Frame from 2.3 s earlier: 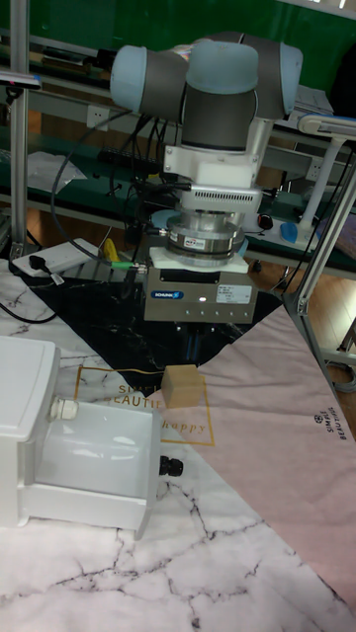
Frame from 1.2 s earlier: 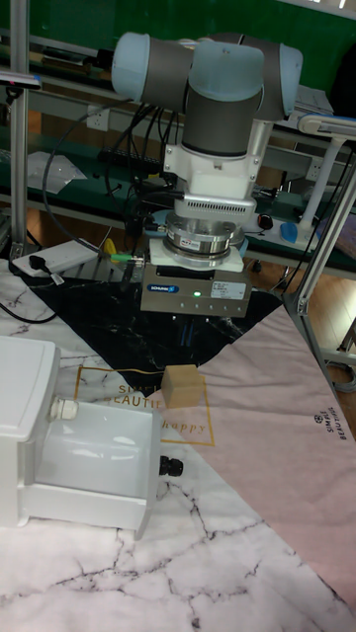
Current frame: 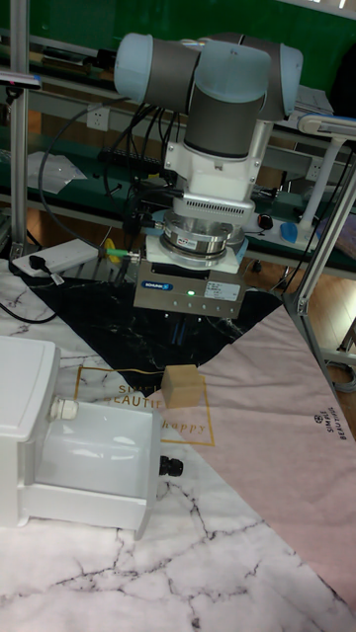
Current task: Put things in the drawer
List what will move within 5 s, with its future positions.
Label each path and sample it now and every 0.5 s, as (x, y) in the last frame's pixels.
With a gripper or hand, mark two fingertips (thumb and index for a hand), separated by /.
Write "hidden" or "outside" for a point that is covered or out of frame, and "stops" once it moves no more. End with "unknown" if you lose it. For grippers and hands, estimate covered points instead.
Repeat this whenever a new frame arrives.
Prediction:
robot gripper: (173, 343)/(180, 343) (172, 341)/(178, 342) (170, 339)/(177, 340) (169, 338)/(175, 339) (169, 337)/(176, 338) (169, 336)/(176, 337) (168, 334)/(175, 335) (168, 332)/(174, 333) (168, 329)/(175, 330) (170, 323)/(177, 324) (172, 317)/(179, 318)

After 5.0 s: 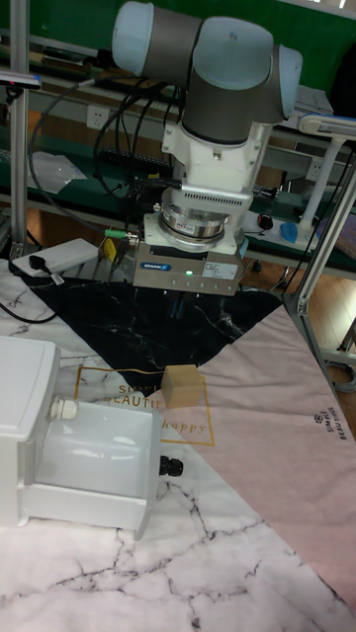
robot gripper: (172, 317)/(179, 318) (180, 332)/(187, 333) (188, 348)/(195, 348) (190, 351)/(196, 351) (195, 356)/(204, 356) (185, 365)/(209, 364) (176, 373)/(214, 372) (170, 378)/(217, 377) (166, 382)/(213, 381) (164, 385)/(211, 382) (163, 386)/(210, 382)

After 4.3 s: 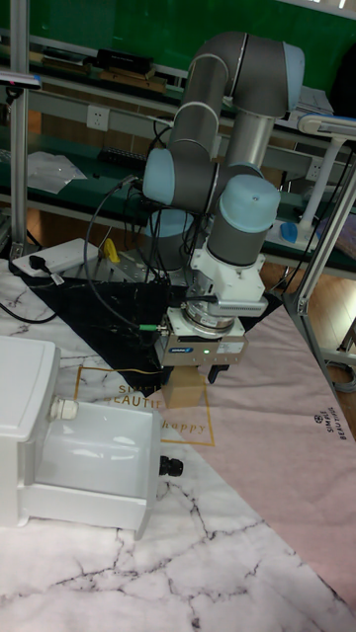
robot gripper: (164, 384)/(211, 383) (163, 386)/(210, 382) (163, 386)/(210, 381) (163, 381)/(210, 377) (163, 380)/(210, 376) (162, 384)/(209, 380) (161, 387)/(207, 383) stops

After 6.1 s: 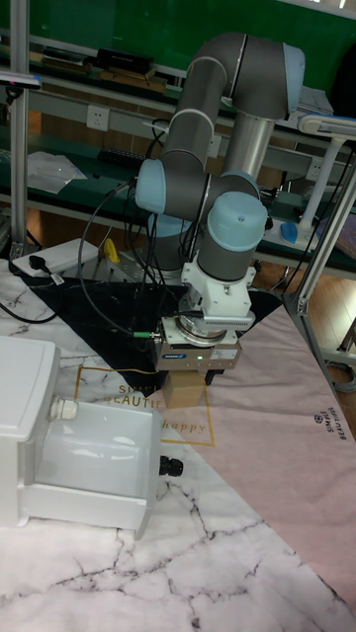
robot gripper: (160, 385)/(207, 384) (160, 385)/(207, 385) (160, 384)/(208, 384) (161, 383)/(209, 383) (162, 382)/(210, 382) (164, 381)/(211, 380) (165, 380)/(212, 379) (166, 380)/(213, 380) (166, 382)/(214, 381) (167, 384)/(214, 382) (168, 386)/(215, 383)

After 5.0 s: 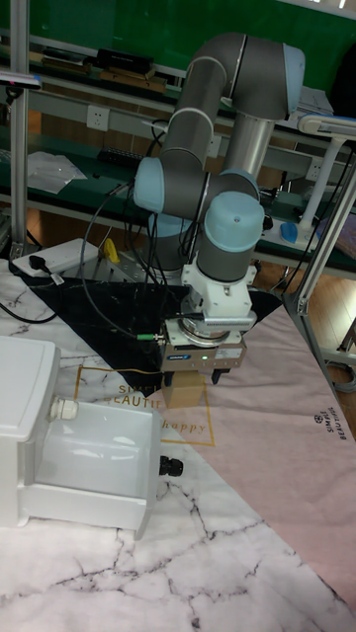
robot gripper: (168, 386)/(215, 383) (167, 385)/(214, 382) (165, 383)/(212, 382) (179, 385)/(228, 382) (193, 386)/(244, 383) (210, 395)/(262, 390) (222, 399)/(267, 393) (229, 397)/(264, 392) (236, 396)/(261, 390) (209, 383)/(228, 380) (188, 376)/(209, 375)
human hand: outside outside outside outside (243, 606)/(219, 563) (241, 535)/(212, 481) (240, 510)/(209, 445) (238, 549)/(210, 476) (237, 588)/(211, 506) outside outside

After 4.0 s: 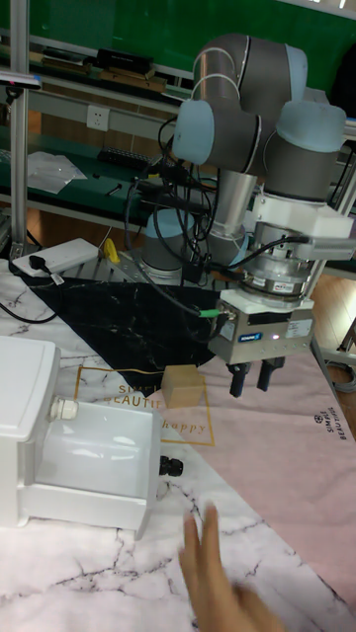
robot gripper: (236, 396)/(261, 390) (209, 383)/(228, 380) (188, 376)/(209, 375) (176, 380)/(210, 379) (169, 381)/(209, 380) (163, 382)/(207, 381) (159, 384)/(206, 383) (159, 386)/(206, 385) stops

